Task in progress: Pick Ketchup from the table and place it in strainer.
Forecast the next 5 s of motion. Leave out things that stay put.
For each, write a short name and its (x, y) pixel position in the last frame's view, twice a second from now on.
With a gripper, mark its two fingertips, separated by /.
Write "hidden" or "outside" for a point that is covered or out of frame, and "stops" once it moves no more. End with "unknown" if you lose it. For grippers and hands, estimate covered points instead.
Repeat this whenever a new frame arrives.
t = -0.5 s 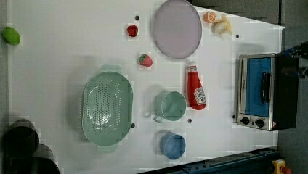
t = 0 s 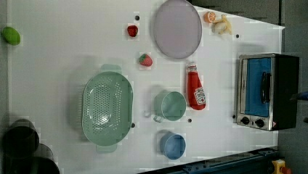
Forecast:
red ketchup bottle: (195, 89) (195, 89) (195, 89) (195, 89) (195, 89) (196, 90) (201, 88) (220, 90) (242, 92) (217, 93) (170, 102)
robot gripper: (290, 98)/(304, 98) (260, 95)/(273, 94) (230, 92)/(243, 91) (211, 87)/(224, 87) (196, 90)/(211, 89) (188, 96)/(204, 96) (193, 95)/(207, 95) (211, 98)/(225, 98) (230, 103)/(245, 103) (204, 106)/(221, 107) (157, 114)/(175, 115)

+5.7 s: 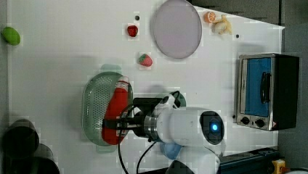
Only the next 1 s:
red ketchup bottle: (116, 113) (107, 114) (104, 114)
robot gripper: (103, 124)/(120, 124) (99, 122)/(119, 123) (125, 104)/(145, 107)

